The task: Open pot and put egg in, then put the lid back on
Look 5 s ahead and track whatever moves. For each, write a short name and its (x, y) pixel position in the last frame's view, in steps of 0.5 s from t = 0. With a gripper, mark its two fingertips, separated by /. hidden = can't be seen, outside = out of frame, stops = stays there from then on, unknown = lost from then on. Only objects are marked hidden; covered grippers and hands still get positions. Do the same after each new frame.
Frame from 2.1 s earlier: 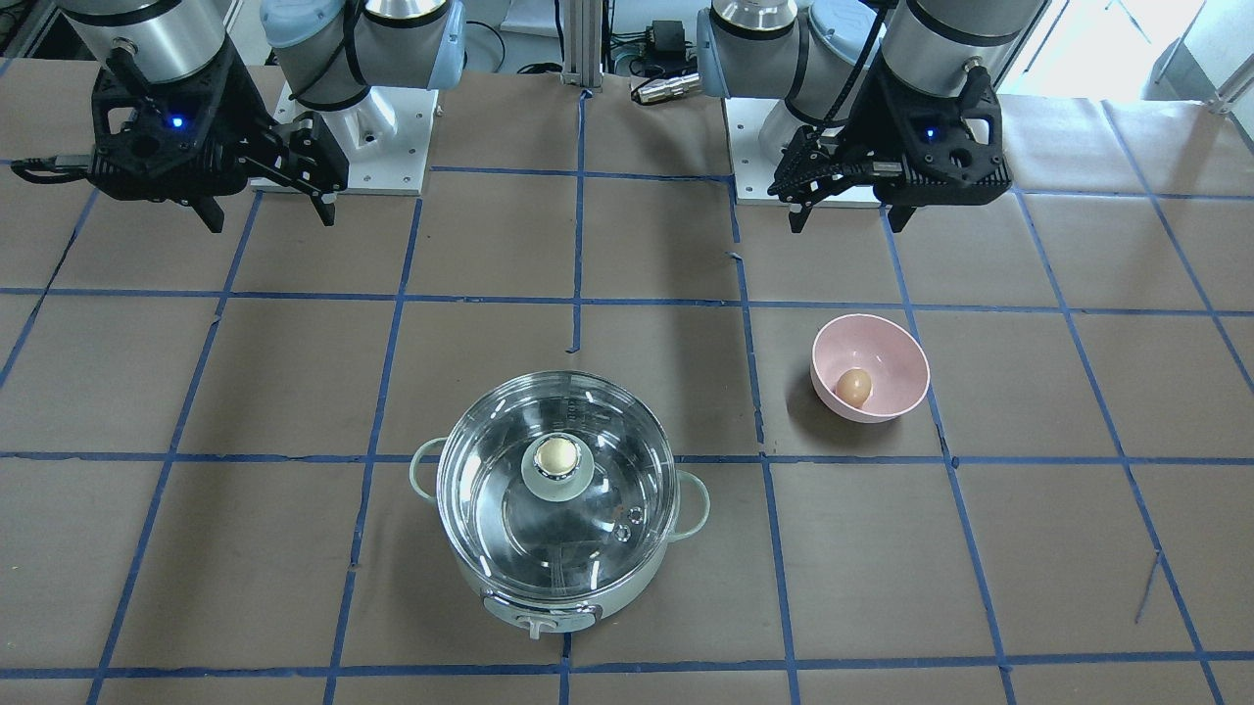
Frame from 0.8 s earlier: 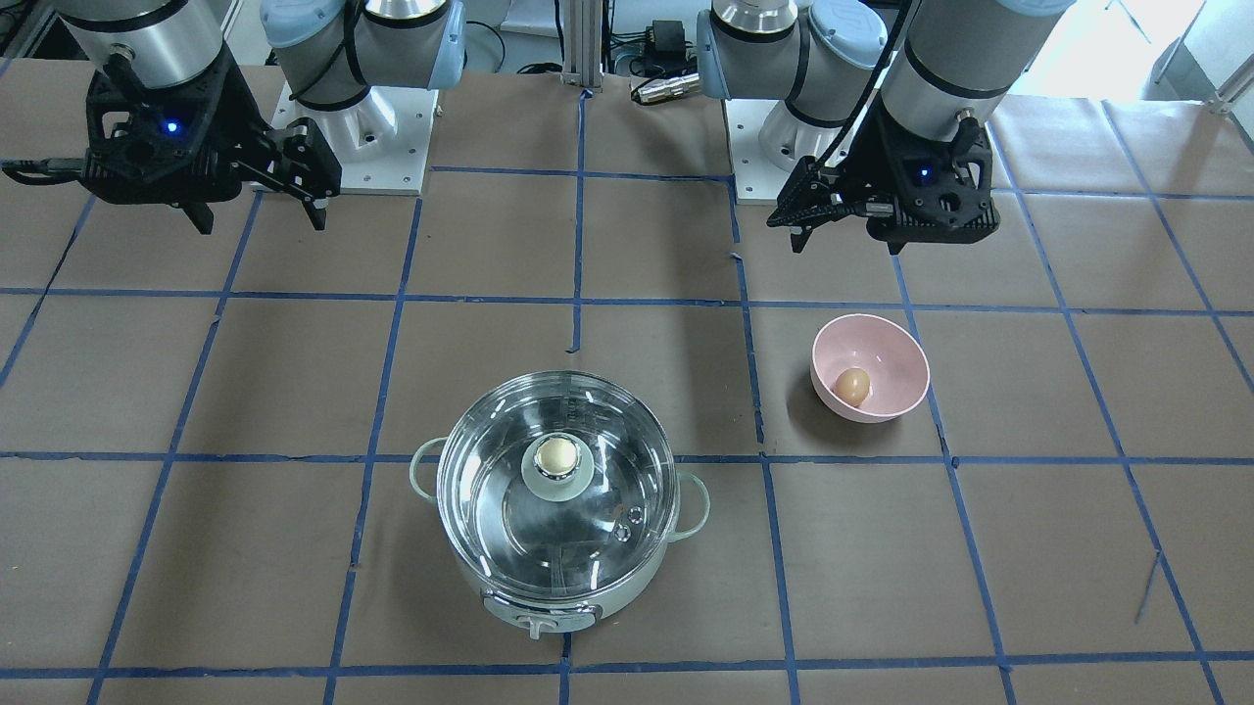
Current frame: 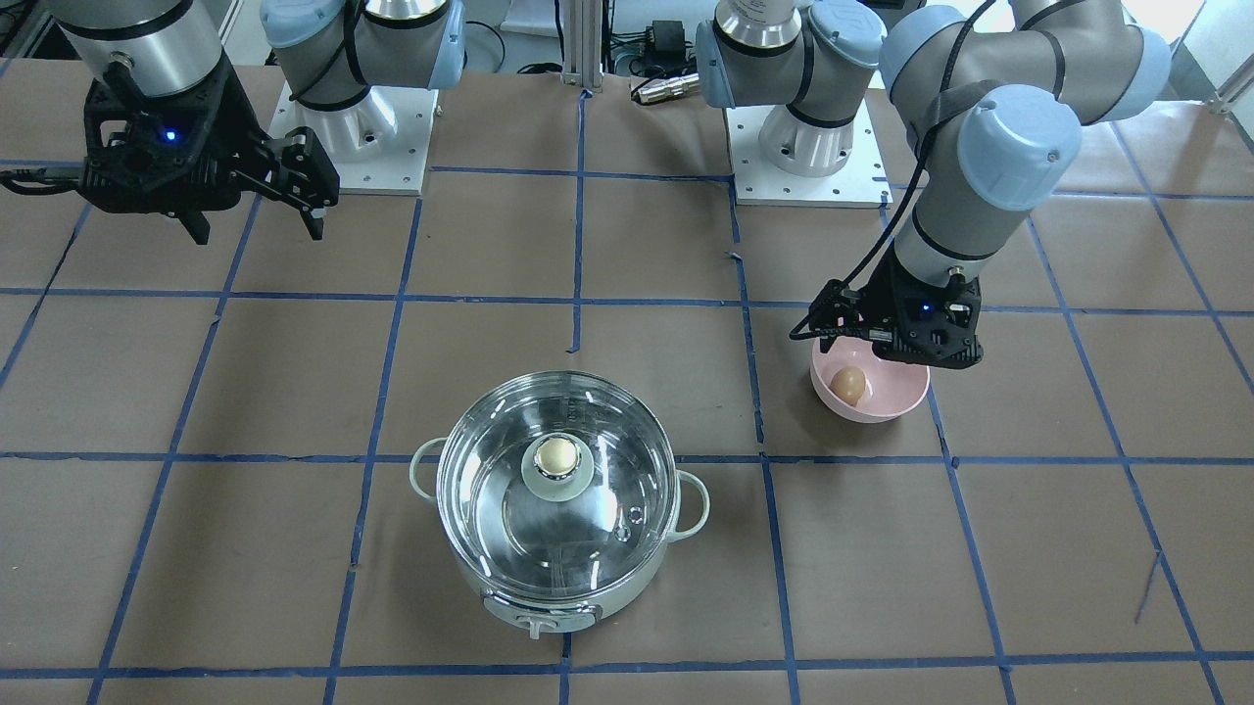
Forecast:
robot's left gripper: (899, 360)/(823, 347) (889, 359)/(818, 343) (904, 369)/(833, 353) (900, 369)/(832, 356) (892, 372)/(827, 357) (901, 378)/(836, 361) (899, 380)/(834, 362) (896, 387)/(832, 368) (886, 396)/(823, 377) (881, 398)/(821, 380) (882, 405)/(822, 387)
robot's right gripper: (315, 235)/(210, 237) (320, 241)/(216, 244) (322, 245)/(218, 247) (322, 245)/(220, 248) (323, 245)/(220, 248) (324, 246)/(221, 249) (319, 247)/(216, 249) (316, 243)/(212, 246) (329, 245)/(225, 245) (465, 300)/(359, 306) (587, 396)/(489, 400)

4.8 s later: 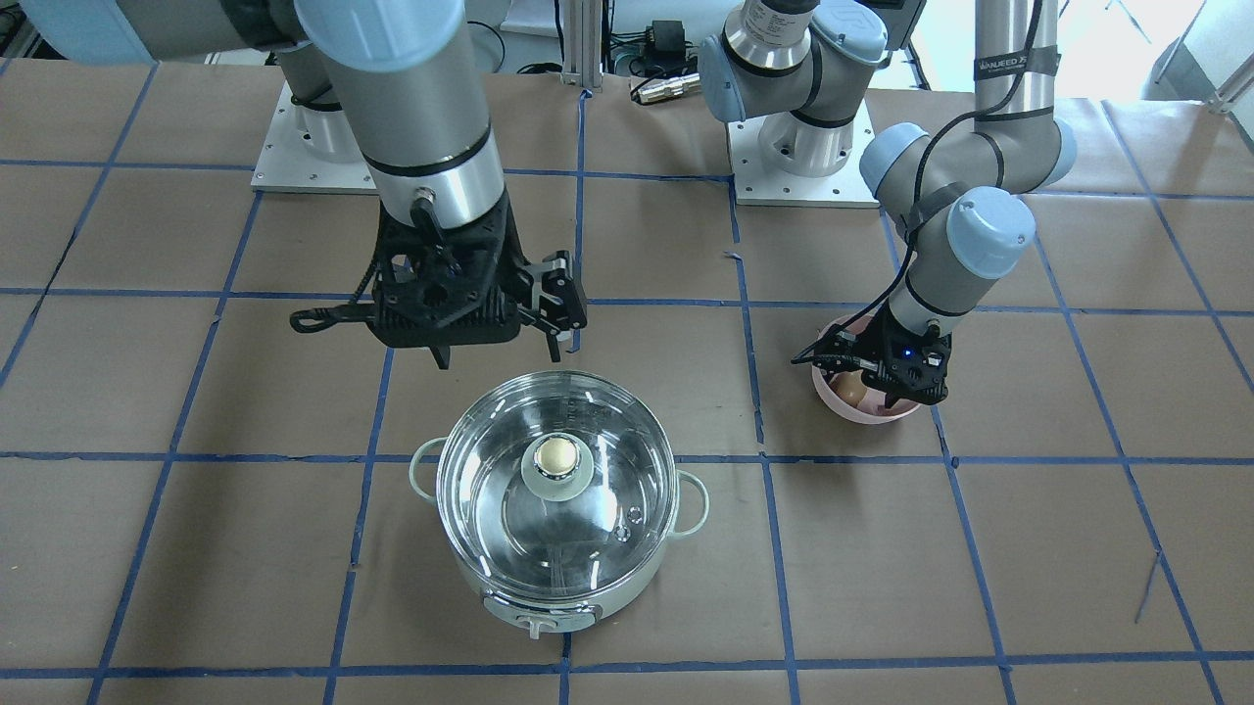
glass pot lid with knob: (556, 486) (556, 486) (556, 486) (556, 486) (556, 486) (556, 486) (532, 482) (484, 474) (418, 445) (310, 368) (244, 320)
brown egg: (852, 386) (852, 387) (852, 389) (856, 388) (862, 384) (869, 379) (870, 368) (858, 365) (818, 380) (711, 439) (640, 483)
robot's left gripper: (882, 403)/(821, 384) (879, 407)/(822, 389) (862, 405)/(829, 395) (860, 405)/(828, 396) (865, 409)/(831, 399) (878, 395)/(842, 384) (896, 379)/(859, 368) (904, 367)/(864, 358) (849, 379)/(806, 372) (733, 438)/(687, 434) (650, 487)/(605, 483)
robot's right gripper: (549, 355)/(448, 360) (612, 442)/(519, 447) (596, 453)/(508, 456) (588, 453)/(508, 454) (592, 461)/(514, 463) (585, 463)/(522, 465) (578, 464)/(527, 466) (557, 463)/(505, 464) (419, 419)/(360, 421) (256, 322)/(193, 327) (258, 281)/(199, 287)

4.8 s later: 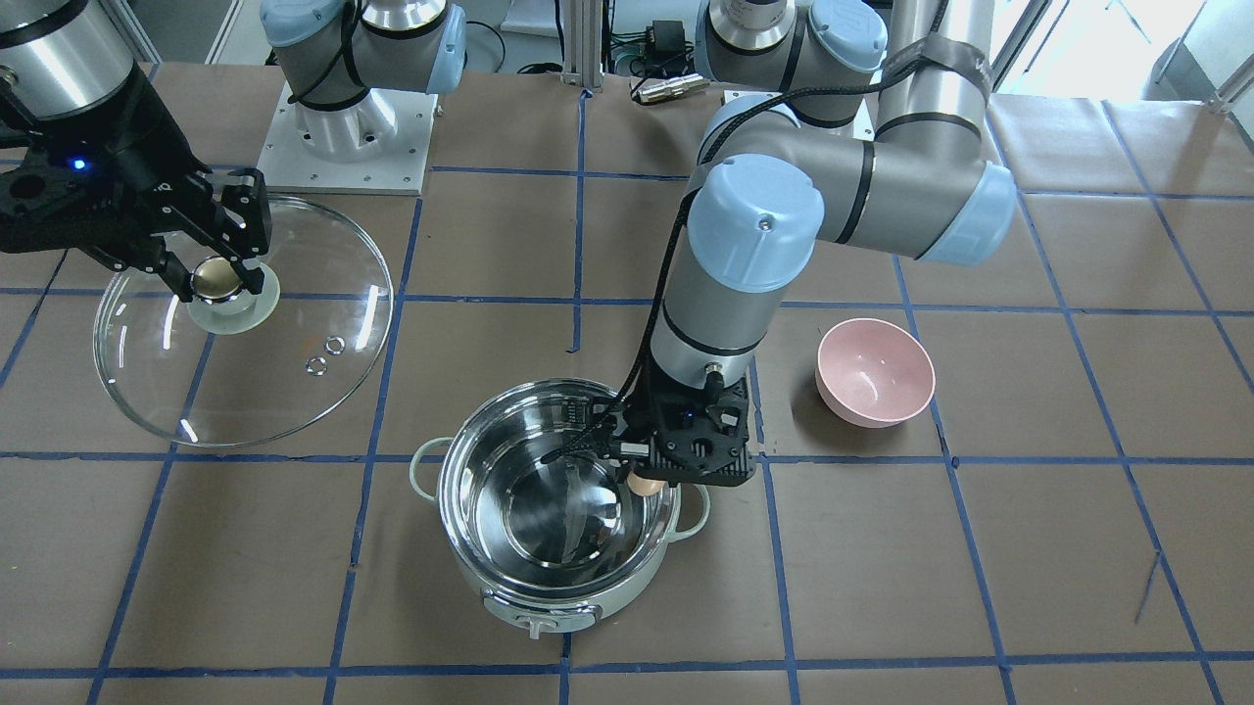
glass pot lid with knob: (243, 321) (247, 319) (250, 317) (265, 321) (313, 342) (362, 363) (441, 398) (529, 436) (565, 461) (562, 473) (561, 479)
brown egg: (645, 476) (632, 494) (619, 511) (610, 527) (611, 535) stops
robot's left gripper: (680, 474)/(634, 470) (625, 502)/(580, 498) (628, 520)/(583, 518) (640, 518)/(572, 514) (666, 486)/(572, 478) (795, 364)/(701, 361) (897, 253)/(801, 255) (910, 206)/(810, 208) (906, 195)/(807, 193) (942, 196)/(840, 200) (937, 198)/(836, 200)
robot's right gripper: (254, 288)/(193, 294) (260, 280)/(201, 286) (264, 279)/(204, 286) (264, 279)/(204, 286) (271, 283)/(212, 289) (383, 328)/(324, 333) (538, 387)/(485, 395) (583, 414)/(534, 422) (588, 431)/(541, 442) (585, 445)/(538, 456) (582, 453)/(534, 465)

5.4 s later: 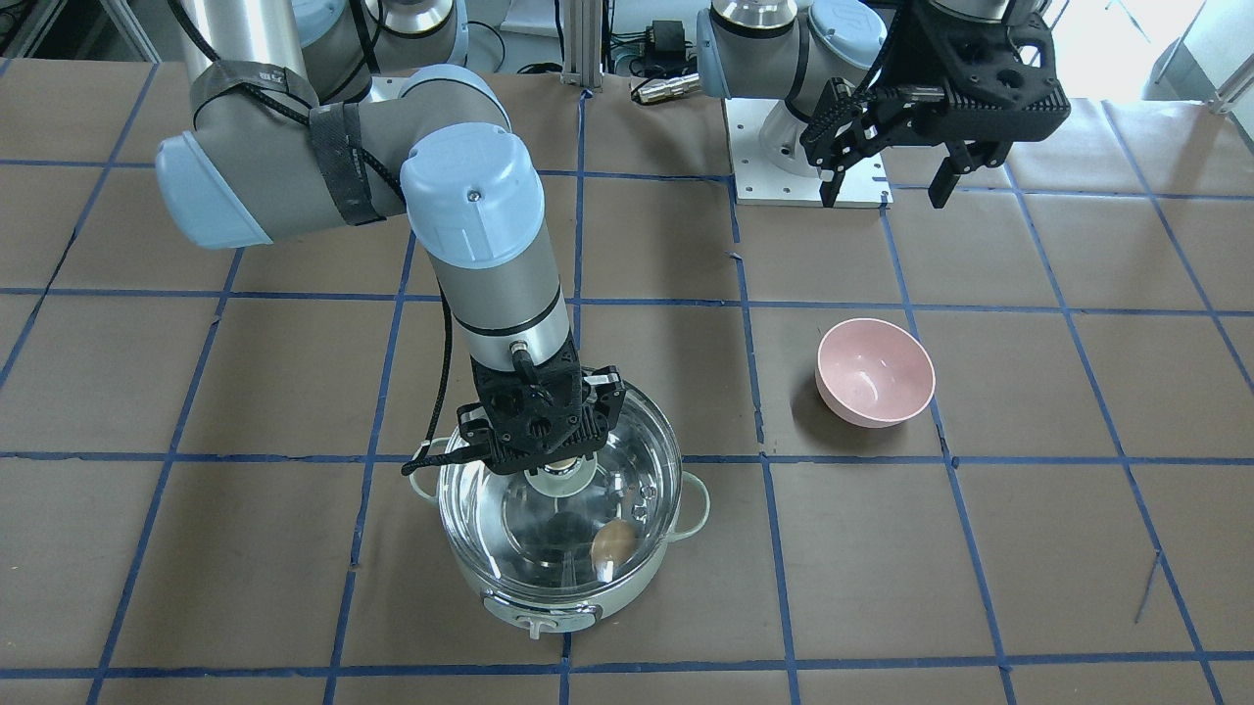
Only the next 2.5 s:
robot's right gripper: (580, 454)/(533, 466) (580, 455)/(527, 468) (578, 452)/(499, 471) (384, 399)/(275, 411) (312, 248)/(204, 253) (321, 228)/(217, 234)

